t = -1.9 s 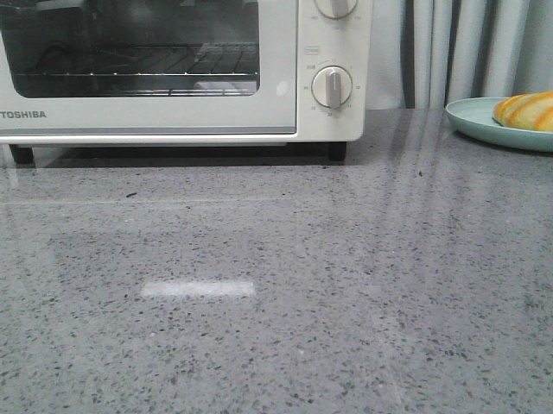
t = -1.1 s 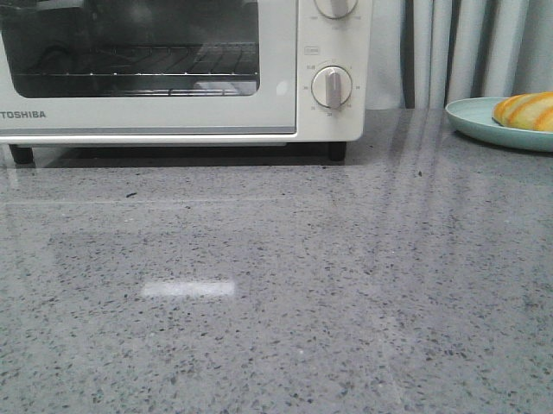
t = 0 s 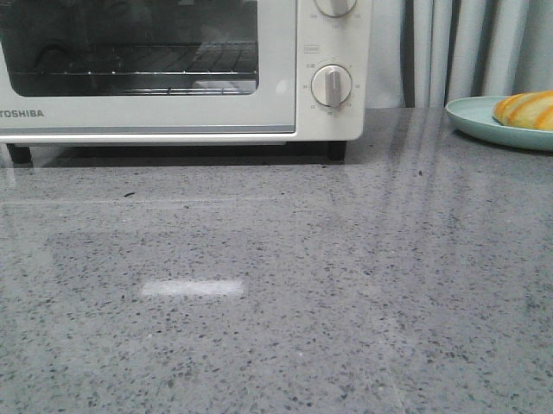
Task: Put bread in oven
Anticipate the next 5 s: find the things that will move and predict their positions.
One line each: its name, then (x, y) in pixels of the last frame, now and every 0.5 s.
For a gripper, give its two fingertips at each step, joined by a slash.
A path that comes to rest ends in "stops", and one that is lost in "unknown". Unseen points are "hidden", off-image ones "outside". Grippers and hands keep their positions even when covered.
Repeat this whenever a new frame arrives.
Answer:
toaster oven door: (145, 64) (145, 64) (145, 64) (145, 64) (145, 64) (145, 78) (144, 140) (143, 177) stops

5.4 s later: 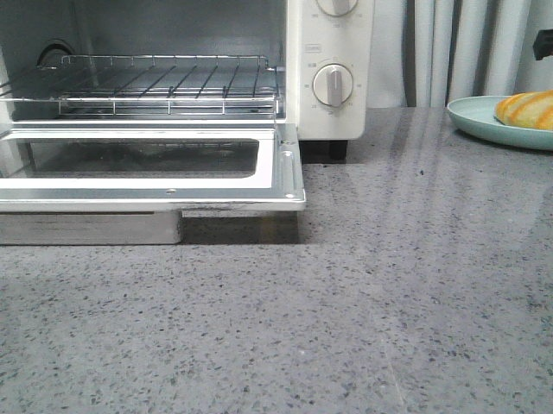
golden croissant: (534, 112) (536, 111) (540, 110) hidden hidden (90, 35) (97, 61) (128, 53) (137, 53) stops
right gripper: outside outside outside outside outside (149, 66)/(154, 51) (145, 88)/(154, 72) (170, 78)/(179, 63) (152, 82)/(219, 63) outside outside

